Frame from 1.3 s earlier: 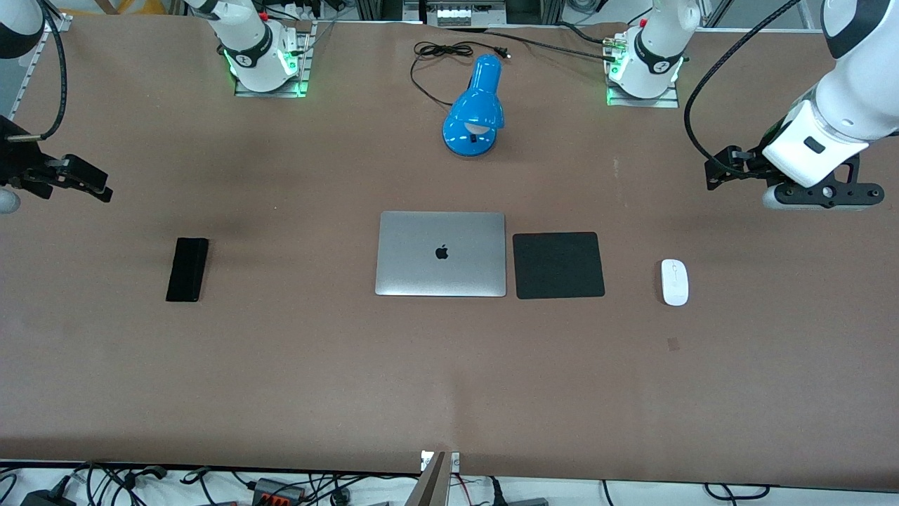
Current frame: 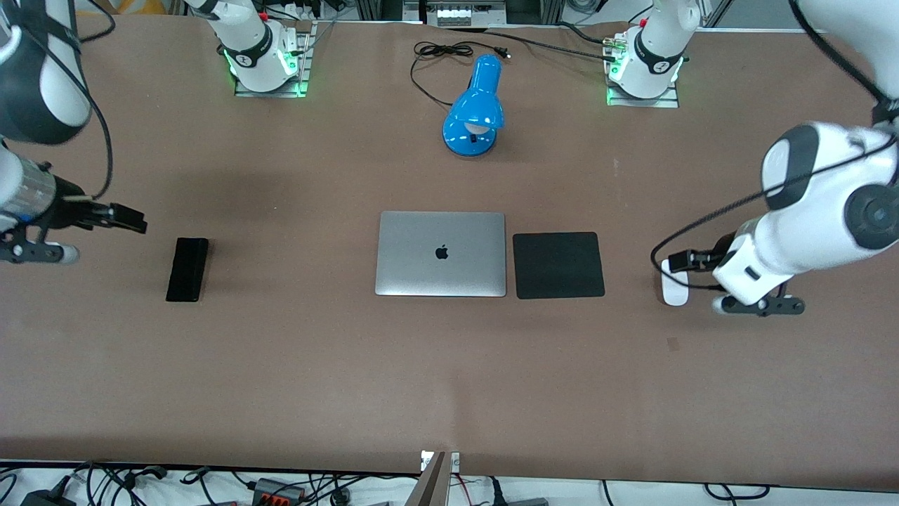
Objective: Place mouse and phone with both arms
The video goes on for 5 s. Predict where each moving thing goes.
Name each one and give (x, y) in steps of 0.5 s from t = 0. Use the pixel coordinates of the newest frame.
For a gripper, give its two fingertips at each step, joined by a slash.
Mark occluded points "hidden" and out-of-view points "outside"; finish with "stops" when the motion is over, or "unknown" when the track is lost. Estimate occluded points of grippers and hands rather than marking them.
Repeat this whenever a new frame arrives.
black phone: (187, 268) (187, 268) (187, 268) (187, 268) (187, 268) (195, 268) (218, 270) (279, 268) (330, 263) (343, 260) (343, 260)
white computer mouse: (674, 281) (674, 281) (674, 281) (674, 281) (674, 281) (663, 283) (631, 280) (581, 270) (557, 264) stops
robot's left gripper: (672, 269)/(718, 269) (660, 298)/(700, 303) (666, 297)/(703, 306) (658, 288)/(694, 296) (654, 283)/(689, 291) (658, 285)/(682, 290) (619, 286)/(643, 293) (542, 260)/(565, 267) (543, 267)/(565, 274) (540, 269)/(566, 273) (574, 279)/(614, 280)
robot's right gripper: (94, 226)/(142, 229) (128, 256)/(170, 260) (151, 269)/(189, 273) (166, 271)/(202, 275) (170, 273)/(205, 277) (174, 274)/(203, 276) (197, 276)/(227, 276) (282, 275)/(311, 277) (314, 268)/(343, 270) (327, 265)/(355, 266) (320, 270)/(356, 273)

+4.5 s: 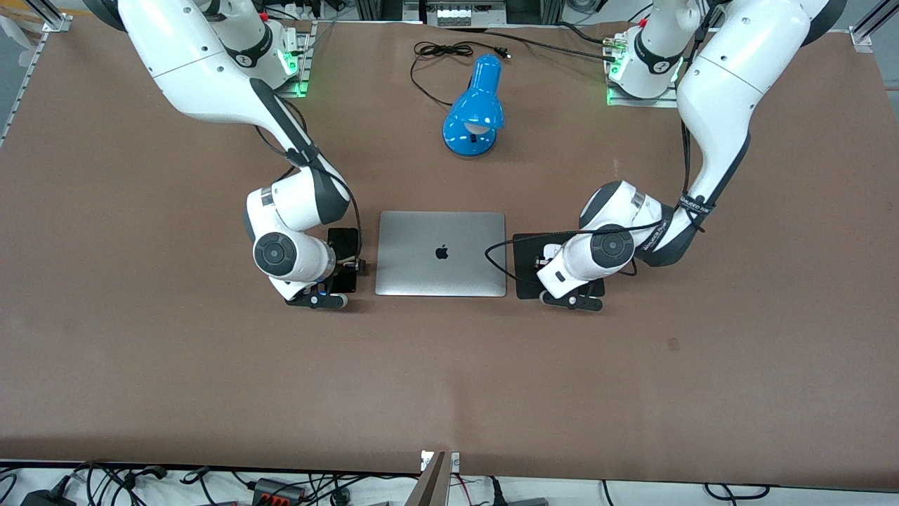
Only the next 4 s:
robot's left gripper: (541, 270)/(566, 273) (568, 278)/(607, 280) (676, 284)/(726, 278) (721, 245)/(777, 235) (695, 226)/(749, 217) (723, 205)/(779, 205) (717, 206)/(770, 204) stops
robot's right gripper: (326, 265)/(355, 266) (321, 268)/(357, 271) (263, 267)/(306, 273) (137, 262)/(187, 268) (26, 247)/(84, 250) (29, 228)/(88, 230) (53, 197)/(109, 199) stops

